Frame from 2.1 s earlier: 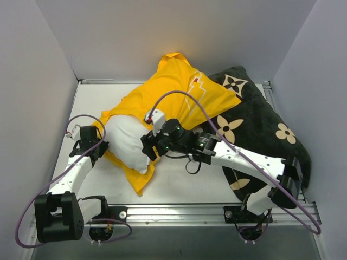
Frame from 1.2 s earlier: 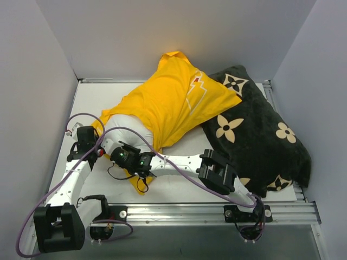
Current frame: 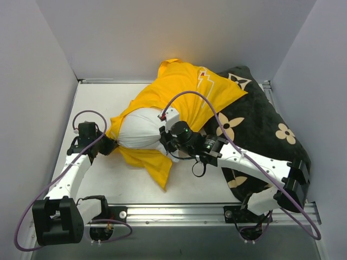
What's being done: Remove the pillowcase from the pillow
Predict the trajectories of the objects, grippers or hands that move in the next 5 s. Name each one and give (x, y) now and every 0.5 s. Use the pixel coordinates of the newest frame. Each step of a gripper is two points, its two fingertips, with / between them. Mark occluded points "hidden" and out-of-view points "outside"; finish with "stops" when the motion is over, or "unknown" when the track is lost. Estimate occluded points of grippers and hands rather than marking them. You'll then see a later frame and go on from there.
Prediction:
white pillow: (165, 115) (160, 115) (150, 120) (142, 120) (137, 120) (136, 121) (135, 122) (135, 122) (134, 122) (136, 121) (134, 125)
yellow pillowcase: (177, 107) (170, 103) (166, 105) (163, 105) (162, 101) (161, 102) (160, 102) (160, 103) (160, 105) (162, 109) (161, 112)
robot's left gripper: (117, 143)/(117, 143) (110, 139)/(110, 139) (95, 127)/(103, 116) (62, 116)/(73, 100) (75, 137)/(87, 121) (94, 141)/(110, 130) (108, 142)/(127, 138) (117, 139)/(117, 139) (109, 132)/(109, 132) (107, 127)/(107, 127) (108, 139)/(108, 139)
robot's right gripper: (162, 140)/(164, 138) (174, 137)/(176, 135) (154, 153)/(156, 151) (132, 149)/(134, 148) (109, 134)/(119, 130) (128, 132)/(142, 127) (138, 142)/(148, 139) (144, 139)/(145, 139) (156, 126)/(157, 126) (169, 118)/(170, 118) (153, 114)/(167, 108)

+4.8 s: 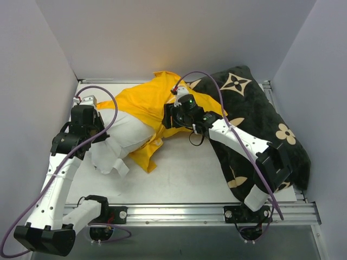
white pillow: (134, 122) (134, 128) (134, 130) (134, 130) (133, 131) (132, 132) (134, 131) (134, 131) (135, 128) (128, 135) (128, 141)
yellow pillowcase: (161, 110) (162, 115) (164, 117) (168, 118) (171, 123) (170, 123) (172, 121) (173, 120) (168, 125) (162, 133) (159, 145)
robot's left gripper: (105, 132)/(105, 132) (113, 147)/(113, 147) (116, 147)/(116, 147) (116, 145)/(116, 145) (107, 141)/(107, 141) (94, 134)/(110, 127) (114, 147)/(132, 141) (121, 150)/(130, 146) (112, 135)/(112, 135) (94, 122)/(94, 122) (97, 119)/(99, 117)
robot's right gripper: (162, 123)/(172, 120) (133, 103)/(148, 94) (134, 109)/(136, 107) (160, 90)/(161, 90) (164, 97)/(166, 96) (154, 109)/(171, 102) (152, 147)/(169, 138) (147, 154)/(161, 148) (160, 149)/(162, 148) (171, 134)/(173, 133) (150, 121)/(152, 120)

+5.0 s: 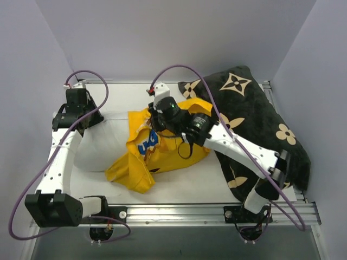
white pillow: (128, 141) (127, 138) (125, 129) (124, 123) (123, 123) (124, 123) (125, 122) (125, 121) (124, 119) (119, 119) (115, 119)
yellow pillowcase: (159, 146) (160, 132) (155, 125) (153, 122) (160, 120) (172, 120) (174, 120) (172, 120) (170, 118) (165, 119) (161, 120)
robot's left gripper: (97, 119)/(101, 117) (91, 109)/(108, 102) (86, 130)/(101, 119) (86, 139)/(98, 127) (90, 136)/(90, 136) (89, 134)/(89, 134) (95, 126)/(110, 116) (121, 132)/(137, 123) (135, 124)/(135, 124) (127, 120)/(127, 120) (121, 120)/(121, 120)
robot's right gripper: (151, 119)/(153, 118) (148, 99)/(160, 97) (143, 111)/(161, 105) (127, 150)/(143, 141) (146, 137)/(147, 136) (206, 122)/(208, 123) (197, 129)/(199, 129) (192, 127)/(193, 127) (185, 126)/(187, 126) (164, 134)/(180, 128) (184, 157)/(201, 151)

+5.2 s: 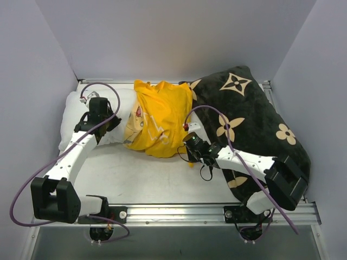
white pillow: (115, 119) (116, 119) (122, 117) (124, 116) (125, 115) (126, 115) (126, 119) (121, 126) (124, 127) (128, 126) (130, 125)
yellow pillowcase: (160, 120) (164, 120) (171, 119) (175, 117) (178, 115) (181, 116) (201, 136) (238, 177) (199, 145) (188, 137) (188, 141)
robot's left gripper: (119, 120)/(119, 120) (111, 116)/(111, 116) (115, 115)/(115, 115) (116, 114)/(116, 114) (114, 113)/(114, 113) (113, 114)/(113, 114) (104, 119)/(104, 119) (97, 119)/(97, 119) (99, 122)/(99, 122) (102, 121)/(102, 121) (105, 122)/(105, 121)
robot's right gripper: (190, 153)/(192, 152) (208, 137)/(209, 137) (225, 132)/(227, 132) (232, 130)/(233, 130) (237, 128)/(238, 128) (244, 129)/(246, 128) (273, 128)/(274, 127) (248, 111)/(249, 110) (189, 66)/(191, 66) (200, 109)/(202, 108) (203, 153)/(205, 153)

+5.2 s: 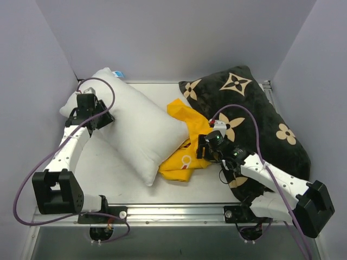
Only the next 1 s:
yellow pillowcase: (188, 142) (194, 141) (197, 141)
robot's left gripper: (109, 121)/(114, 118) (119, 122)/(133, 121) (122, 132)/(136, 133)
robot's right gripper: (197, 152)/(211, 151) (207, 130)/(228, 130) (209, 130)/(231, 131)

